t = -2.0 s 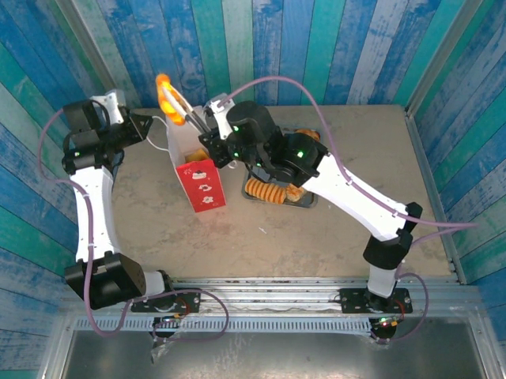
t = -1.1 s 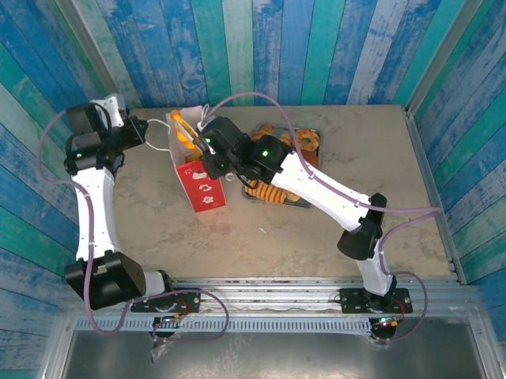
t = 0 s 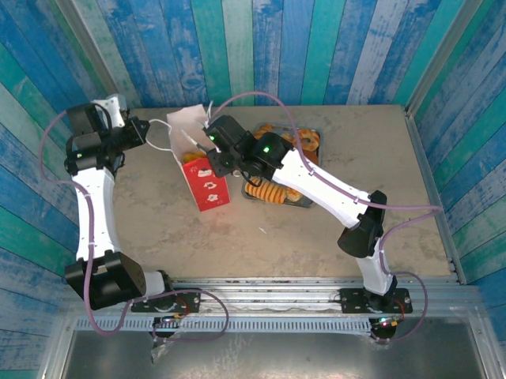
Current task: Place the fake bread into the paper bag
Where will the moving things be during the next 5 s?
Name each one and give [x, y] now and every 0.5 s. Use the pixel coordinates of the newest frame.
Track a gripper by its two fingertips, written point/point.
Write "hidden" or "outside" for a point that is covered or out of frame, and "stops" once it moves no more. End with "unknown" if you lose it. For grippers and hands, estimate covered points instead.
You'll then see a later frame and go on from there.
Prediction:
white-tipped tongs: [208, 144] [212, 131] [217, 114] [271, 123] [294, 155] [292, 155] [291, 155] [290, 155] [289, 155] [288, 156] [297, 147]
small croissant: [282, 148] [282, 148] [282, 148] [282, 148] [282, 148] [282, 148] [282, 148] [282, 148] [282, 148] [282, 147] [287, 137]
robot's left gripper: [148, 124]/[149, 124] [149, 123]/[150, 123] [140, 120]/[155, 114] [126, 127]/[151, 118] [128, 152]/[153, 143] [140, 166]/[162, 156] [141, 165]/[163, 156] [142, 166]/[164, 156] [142, 166]/[164, 156] [142, 166]/[164, 156] [136, 155]/[159, 146]
robot's right gripper: [211, 159]/[223, 153] [209, 155]/[222, 149] [217, 132]/[230, 126] [269, 138]/[283, 135] [290, 167]/[302, 166] [287, 165]/[299, 164] [289, 163]/[301, 161] [287, 163]/[299, 161] [286, 164]/[298, 162] [288, 165]/[297, 164] [295, 159]/[303, 157]

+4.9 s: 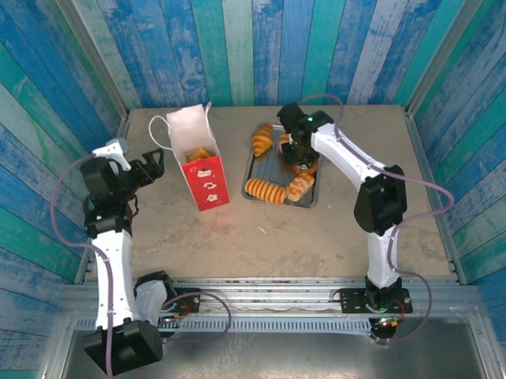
white-tipped tongs: [296, 150] [304, 133] [294, 121] [242, 128] [203, 136] [213, 146] [221, 151] [220, 152] [221, 151] [217, 137] [242, 114]
small croissant: [285, 144] [292, 107] [276, 81] [216, 89] [172, 99] [187, 114] [200, 123] [198, 126] [206, 150] hidden hidden
robot's left gripper: [139, 161]/[161, 151] [130, 144]/[151, 131] [138, 143]/[158, 131] [146, 134]/[159, 125] [152, 126]/[154, 125] [149, 130]/[149, 130] [147, 130]/[147, 130] [147, 130]/[147, 130] [147, 130]/[147, 130] [148, 130]/[150, 129] [139, 131]/[158, 123]
robot's right gripper: [292, 162]/[301, 161] [302, 143]/[311, 142] [294, 135]/[303, 133] [251, 140]/[259, 135] [206, 153]/[213, 148] [214, 165]/[222, 160] [226, 162]/[233, 158] [225, 164]/[236, 157] [224, 165]/[237, 157] [221, 161]/[234, 153] [236, 114]/[250, 107]

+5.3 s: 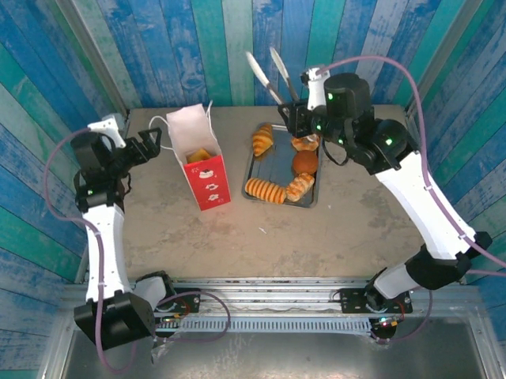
white-tipped tongs: [283, 92] [283, 141] [279, 146] [278, 145] [276, 149] [274, 150] [277, 151] [287, 146] [296, 130] [263, 123] [227, 134]
large croissant: [263, 140] [263, 140] [263, 140] [263, 140] [263, 140] [263, 139] [266, 139] [273, 128] [278, 98] [235, 86] [198, 101]
robot's left gripper: [136, 138]/[159, 130] [142, 151]/[164, 143] [142, 152]/[164, 144] [142, 151]/[164, 144] [142, 152]/[164, 144] [142, 152]/[164, 144] [142, 152]/[164, 145] [131, 137]/[152, 126] [134, 124]/[152, 114] [149, 122]/[160, 117] [153, 118]/[153, 118]
robot's right gripper: [279, 108]/[294, 104] [279, 160]/[292, 158] [277, 150]/[291, 149] [274, 154]/[289, 154] [273, 157]/[287, 156] [271, 157]/[284, 157] [273, 157]/[282, 157] [290, 156]/[299, 156] [296, 142]/[306, 140] [267, 141]/[277, 135] [223, 149]/[231, 141]

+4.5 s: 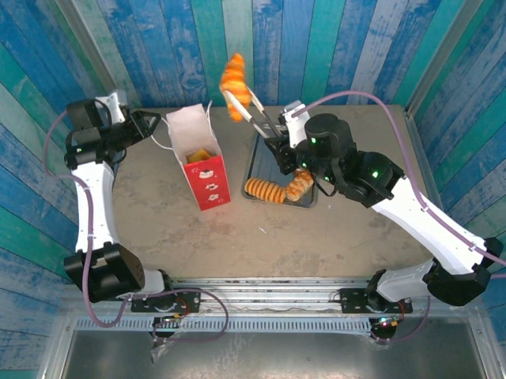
white-tipped tongs: [263, 123] [227, 134] [208, 145] [215, 155] [216, 155] [218, 155] [219, 155] [216, 133] [278, 114] [301, 129] [312, 153]
large croissant: [235, 86] [198, 101] [179, 114] [189, 126] [196, 135] [202, 144] [209, 153] stops
robot's left gripper: [149, 122]/[159, 117] [153, 118]/[153, 118] [150, 118]/[150, 118] [150, 119]/[151, 119] [151, 119]/[151, 119] [151, 119]/[151, 119] [151, 121]/[151, 121] [150, 121]/[157, 117] [133, 123]/[156, 113] [129, 142]/[154, 133] [129, 145]/[154, 136]
robot's right gripper: [267, 141]/[276, 135] [222, 149]/[231, 141] [215, 155]/[222, 148] [224, 162]/[230, 155] [228, 163]/[235, 156] [228, 166]/[240, 154] [228, 166]/[241, 153] [220, 148]/[234, 136] [272, 119]/[289, 111] [319, 155]/[334, 153] [319, 174]/[334, 172]

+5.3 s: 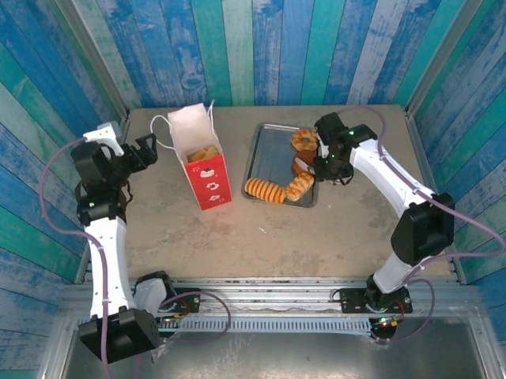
white-tipped tongs: [318, 167] [315, 167] [312, 167] [311, 167] [306, 162] [269, 152] [232, 141] [212, 139] [215, 150] [219, 157] [217, 158]
round brown bun: [305, 163] [305, 162] [304, 162] [304, 160] [297, 154] [251, 136] [206, 118] [182, 113] [190, 129] [197, 139] [198, 141]
robot's left gripper: [129, 145]/[154, 136] [130, 144]/[154, 136] [130, 145]/[155, 136] [134, 145]/[158, 137] [132, 140]/[156, 130] [149, 144]/[165, 135] [168, 151]/[176, 144] [169, 146]/[169, 146] stops
robot's right gripper: [318, 177]/[333, 175] [315, 176]/[330, 174] [312, 174]/[327, 171] [312, 177]/[326, 173] [317, 167]/[328, 165] [305, 141]/[316, 137] [246, 140]/[256, 134] [216, 152]/[225, 145] [220, 164]/[227, 158] [226, 168]/[233, 162] [224, 171]/[237, 161]

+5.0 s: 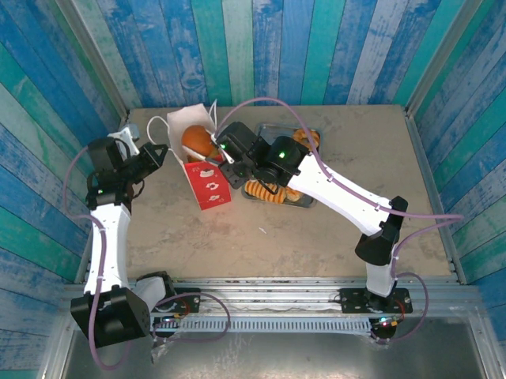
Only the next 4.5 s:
white-tipped tongs: [217, 158] [217, 154] [234, 131] [312, 129] [321, 144] [319, 143] [318, 143] stops
robot's left gripper: [166, 147]/[167, 147] [166, 147]/[167, 147] [160, 150]/[173, 142] [150, 150]/[171, 141] [148, 153]/[170, 144] stops
robot's right gripper: [224, 171]/[237, 161] [223, 168]/[237, 157] [229, 145]/[244, 134] [317, 144]/[334, 141] [322, 149]/[336, 147] [320, 148]/[331, 146] [321, 152]/[331, 150] [319, 155]/[328, 153] stops

